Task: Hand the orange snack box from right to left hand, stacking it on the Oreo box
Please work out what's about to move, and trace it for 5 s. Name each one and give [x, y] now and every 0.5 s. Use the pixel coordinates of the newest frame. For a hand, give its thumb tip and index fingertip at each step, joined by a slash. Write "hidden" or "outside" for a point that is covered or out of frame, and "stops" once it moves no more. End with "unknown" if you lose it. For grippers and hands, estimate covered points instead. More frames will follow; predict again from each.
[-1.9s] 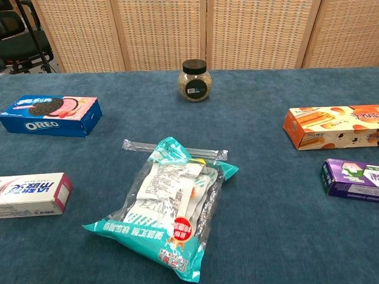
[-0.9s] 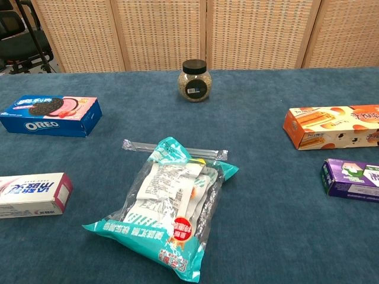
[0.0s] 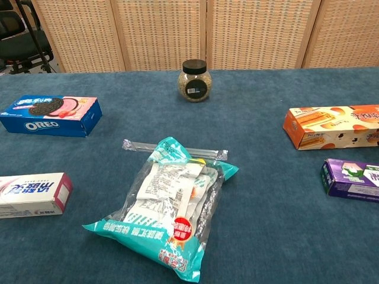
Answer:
orange snack box: [343, 127] [343, 127] [343, 127] [342, 124] [331, 121] [303, 113] [249, 111] [218, 113] [206, 117] [190, 124] [201, 128]
right robot hand: outside [377, 137]/[339, 88] [363, 143]/[333, 100] [351, 139]/[337, 102] [339, 136]/[328, 100] [311, 128]/[299, 90] [258, 125]/[246, 87] [227, 126]/[216, 89] [213, 130]/[204, 93] [199, 135]/[188, 98] [217, 139]/[197, 93]

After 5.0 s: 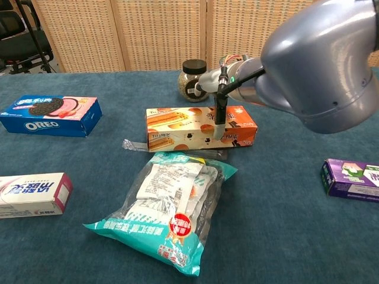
left robot hand: outside outside outside outside outside [64, 122]/[92, 62] [141, 123]/[163, 76] [188, 135]/[207, 90] [203, 150]/[222, 107] [203, 144]/[221, 101] [200, 144]/[217, 102]
right robot hand: [217, 139]/[197, 93] [260, 129]/[234, 80] [323, 127]/[299, 76] [378, 133]/[362, 82] outside outside outside outside outside outside outside

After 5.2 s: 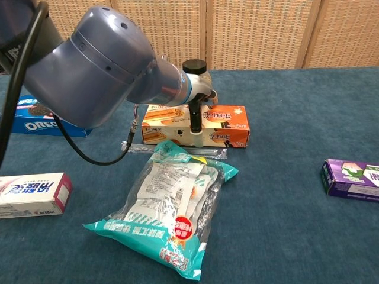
orange snack box: [196, 125] [194, 127] [188, 125] [184, 101] [142, 68] [72, 55] [41, 65] [33, 83] [26, 89] [31, 98] [36, 92]
left robot hand: [199, 146]/[215, 105] [194, 146]/[210, 109] [192, 139]/[201, 105] [188, 112]/[196, 78] [146, 79]/[159, 46] [77, 67]/[92, 33] [44, 77]/[61, 43] [33, 94]/[55, 62] [26, 101]/[49, 67] [27, 106]/[52, 64] [30, 80]/[48, 32]

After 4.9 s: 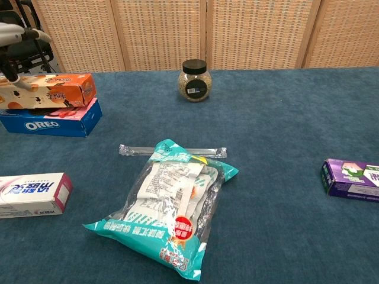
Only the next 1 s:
left robot hand: [31, 88]/[50, 40] [24, 48]/[39, 0] outside

